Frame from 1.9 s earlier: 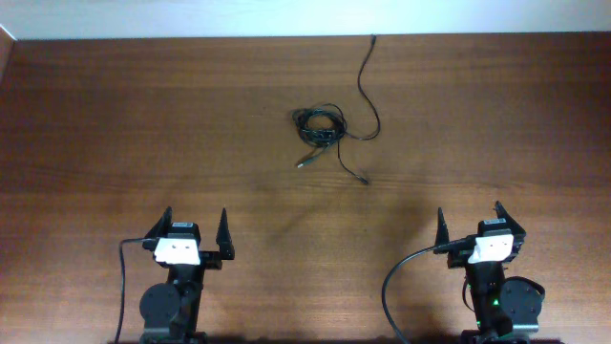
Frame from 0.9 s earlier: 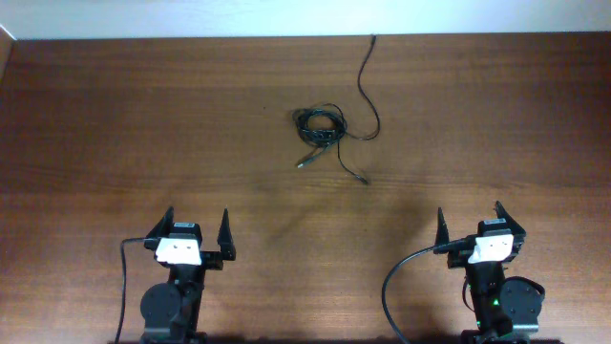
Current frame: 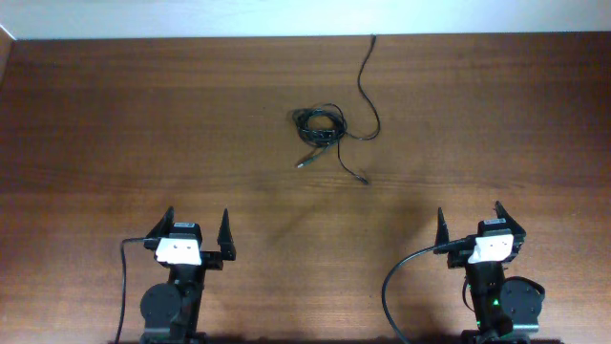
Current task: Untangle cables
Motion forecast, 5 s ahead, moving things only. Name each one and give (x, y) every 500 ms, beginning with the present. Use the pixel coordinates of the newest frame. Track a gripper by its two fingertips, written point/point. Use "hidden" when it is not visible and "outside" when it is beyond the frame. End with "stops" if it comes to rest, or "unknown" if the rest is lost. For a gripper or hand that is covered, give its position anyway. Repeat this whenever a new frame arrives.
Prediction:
tangled black cables: (327, 127) (327, 127) (327, 127) (327, 127) (327, 127) (327, 127) (327, 127) (327, 127) (324, 133) (314, 149) (305, 164)
robot's left gripper: (173, 209)/(224, 211) (173, 209)/(224, 211) (173, 209)/(224, 211) (173, 209)/(224, 211) (173, 209)/(224, 211) (175, 203)/(228, 209) (171, 207)/(211, 212) (209, 182)/(209, 182) (257, 161)/(289, 163) (299, 123)/(321, 120) (303, 148)/(303, 148)

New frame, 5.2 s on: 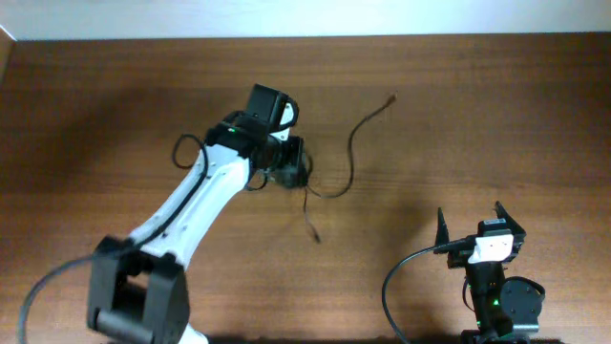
tangled black cables: (301, 170) (292, 177) (294, 181) (310, 184) stops
robot's left gripper: (290, 155)/(290, 155) (252, 172)/(281, 175) (259, 176)/(259, 176) (277, 170)/(289, 170) (271, 170)/(281, 168) (285, 172)/(288, 172) stops
robot's right gripper: (443, 210)/(496, 204) (428, 214)/(478, 201) (416, 219)/(458, 200) (387, 183)/(409, 191) (360, 180)/(390, 182) (319, 186)/(347, 187) (314, 183)/(329, 183) stops

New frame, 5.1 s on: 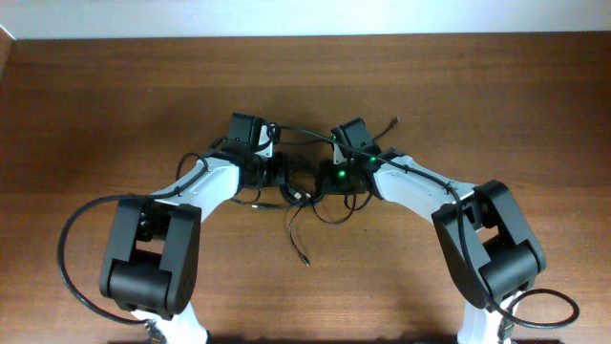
tangled black cables: (309, 184) (309, 187) (306, 186) (296, 182) (289, 182) (284, 185) (275, 190) (279, 190) (287, 189) (291, 192) (291, 194)
robot's left gripper: (286, 173)/(286, 173) (286, 174)/(286, 174) (281, 188)/(281, 188) (251, 154)/(251, 154) (218, 176)/(218, 176) (231, 183)/(231, 183) (231, 172)/(256, 169) (250, 180)/(258, 180) (278, 171)/(279, 171) (280, 183)/(283, 184) (281, 183)/(284, 183)
robot's right gripper: (317, 183)/(326, 183) (321, 184)/(322, 184) (319, 184)/(319, 184) (328, 180)/(328, 180) (347, 172)/(347, 172) (337, 175)/(350, 177) (335, 169)/(347, 172) (336, 173)/(348, 176) (315, 193)/(325, 191) (299, 186)/(309, 180) (293, 188)/(306, 180)

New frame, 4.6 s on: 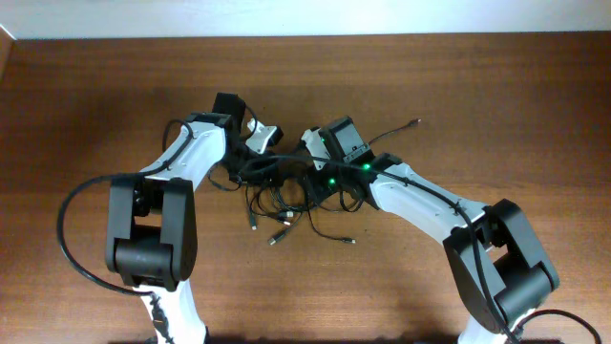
tangled black cables: (291, 193) (291, 194) (302, 199) (313, 204) (315, 205) (315, 204) (315, 202) (315, 197) (323, 188) (367, 178) (367, 191)
robot's right gripper: (300, 182)/(310, 176) (293, 189)/(306, 181) (295, 184)/(295, 184) (289, 163)/(289, 163) (303, 174)/(326, 160) (315, 177)/(330, 164) (310, 173)/(324, 160) (314, 161)/(328, 150) (328, 152)/(328, 151) (356, 157)/(356, 157) (380, 168)/(380, 168)

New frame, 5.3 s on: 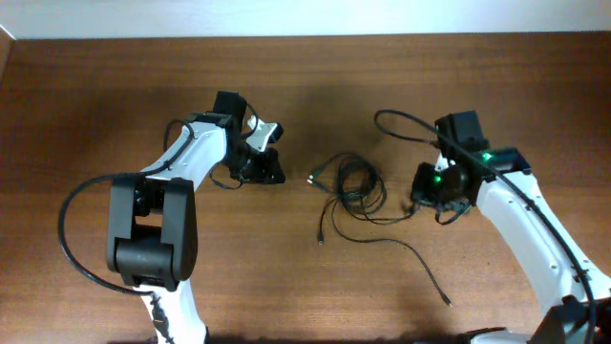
tangled black cables: (361, 199) (364, 203) (364, 204) (339, 195) (322, 192) (321, 195) (325, 197) (336, 199) (351, 198) (344, 197) (314, 190)
robot's left gripper: (281, 180)/(285, 180) (281, 179)/(285, 179) (281, 179)/(285, 179) (280, 178)/(285, 178) (268, 175)/(272, 175) (283, 171)/(293, 170) (285, 187)/(297, 172) (286, 209)/(303, 186) (313, 203)/(323, 191) (315, 219)/(340, 190) (285, 175)/(287, 174)
robot's right gripper: (424, 196)/(424, 196) (406, 185)/(436, 193) (383, 186)/(395, 187) (356, 150)/(356, 150) (322, 133)/(322, 133) (324, 153)/(324, 153) (335, 148)/(335, 147) (349, 139)/(349, 139) (349, 140)/(349, 140) (349, 140)/(349, 140) (356, 110)/(356, 109)

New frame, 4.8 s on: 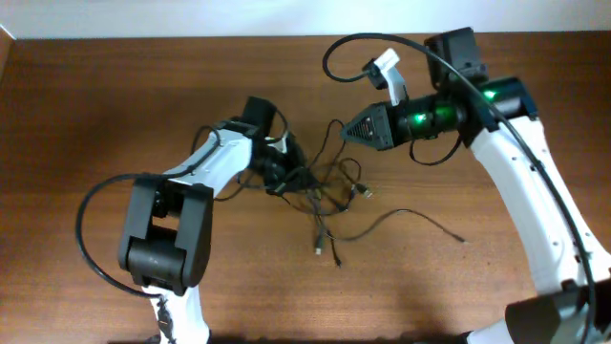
tangled black cables: (327, 193) (294, 185) (294, 185) (294, 185) (294, 185) (292, 185) (286, 181) (284, 180) (284, 181) (275, 179) (267, 171)
robot's left gripper: (318, 186)/(319, 185) (268, 174)/(271, 172) (268, 174)/(271, 172) (268, 174)/(271, 172) (268, 175)/(271, 172) (267, 174)/(271, 172) (257, 165)/(261, 162) (259, 170)/(263, 167) (260, 171)/(262, 170) (263, 168)/(264, 167) (248, 167)/(267, 144)
robot's right gripper: (343, 132)/(344, 132) (364, 142)/(384, 127) (265, 175)/(281, 172) (259, 170)/(267, 171) (245, 155)/(247, 156) (238, 161)/(258, 167) (234, 147)/(246, 155) (239, 138)/(251, 148) (232, 132)/(242, 139) (229, 123)/(229, 123) (277, 119)/(278, 119)

